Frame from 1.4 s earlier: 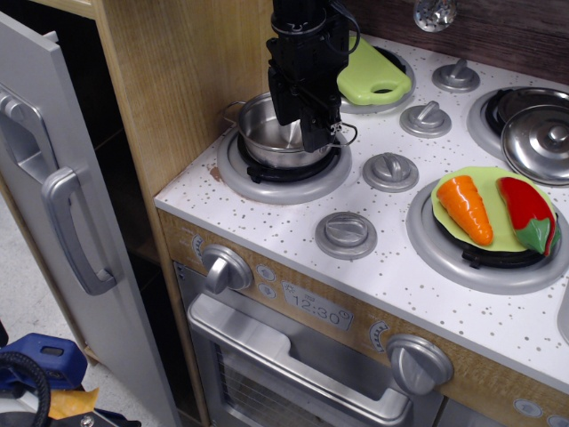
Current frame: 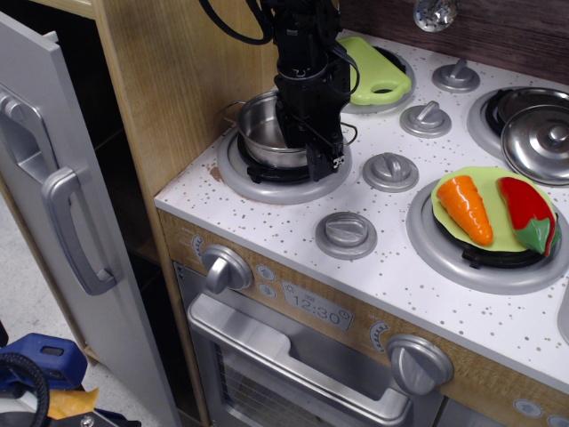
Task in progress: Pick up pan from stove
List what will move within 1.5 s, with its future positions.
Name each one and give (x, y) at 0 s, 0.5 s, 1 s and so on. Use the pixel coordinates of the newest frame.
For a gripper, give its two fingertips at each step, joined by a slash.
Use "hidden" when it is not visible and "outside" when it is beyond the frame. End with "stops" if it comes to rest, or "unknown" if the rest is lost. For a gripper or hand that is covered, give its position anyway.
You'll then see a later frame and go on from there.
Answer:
black robot gripper: (293, 147)/(317, 179) (289, 148)/(317, 184) (294, 161)/(304, 177) (293, 149)/(301, 162)

